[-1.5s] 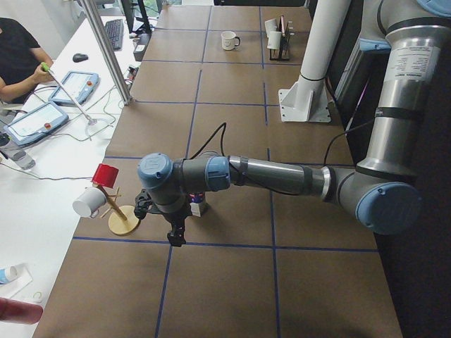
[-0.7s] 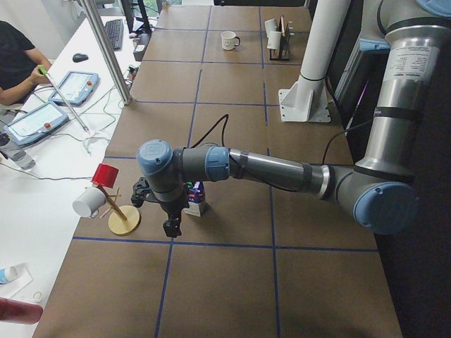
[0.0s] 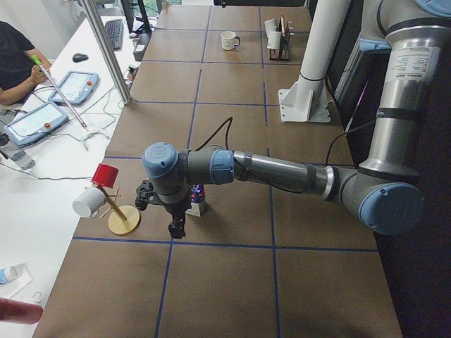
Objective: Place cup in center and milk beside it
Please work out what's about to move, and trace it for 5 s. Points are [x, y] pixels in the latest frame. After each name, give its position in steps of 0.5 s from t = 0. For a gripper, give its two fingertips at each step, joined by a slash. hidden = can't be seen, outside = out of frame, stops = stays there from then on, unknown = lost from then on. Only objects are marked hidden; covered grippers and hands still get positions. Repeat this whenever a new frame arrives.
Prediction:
white mug with dark handle: [230, 41] [230, 41] [230, 41] [228, 43] [225, 49] [222, 55] [211, 74] [202, 89] [203, 92] stops
left black gripper: [174, 237]/[180, 238] [173, 236]/[179, 237] [172, 236]/[178, 237] [171, 234]/[177, 236] [170, 232]/[177, 233] [170, 230]/[176, 231] [170, 228]/[177, 229] [171, 223]/[177, 224] [172, 210]/[178, 211] [175, 194]/[181, 196] [179, 188]/[185, 190]
right black gripper: [223, 8]/[223, 6] [224, 18]/[224, 16] [224, 29]/[224, 26] [224, 37]/[224, 34] [222, 44]/[222, 40] [220, 50]/[220, 46] [210, 68]/[210, 65] [202, 81]/[202, 77] [200, 74]/[200, 71] [199, 61]/[200, 58] [202, 54]/[203, 51]

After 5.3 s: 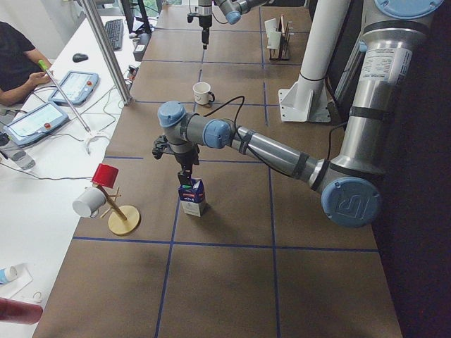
blue and white milk carton: [193, 197] [193, 197] [193, 197] [193, 197] [192, 194] [182, 153] [190, 127] [200, 102] [201, 96] stops
left black gripper: [182, 184]/[188, 186] [176, 187]/[186, 189] [174, 190]/[186, 191] [177, 191]/[190, 191] [180, 190]/[193, 188] [175, 146]/[187, 146] [184, 120]/[195, 119] [194, 95]/[203, 94] [196, 89]/[205, 88] [188, 105]/[196, 105] [174, 131]/[182, 131]
right black gripper: [204, 49]/[205, 46] [205, 51]/[205, 48] [206, 52]/[206, 49] [206, 53]/[206, 50] [207, 53]/[207, 50] [209, 46]/[209, 43] [210, 42]/[210, 39] [212, 38]/[212, 36] [212, 38]/[212, 35] [210, 33]/[210, 30] [207, 23]/[207, 20]

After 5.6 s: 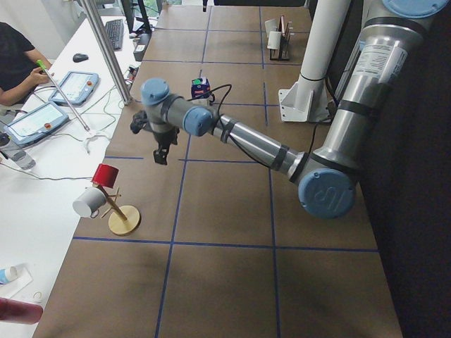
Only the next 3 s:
left black gripper: [158, 163]/[164, 164] [158, 194]/[164, 196] [157, 226]/[164, 227] [158, 251]/[164, 252] [160, 249]/[166, 251] [163, 247]/[169, 249] [162, 246]/[169, 247]

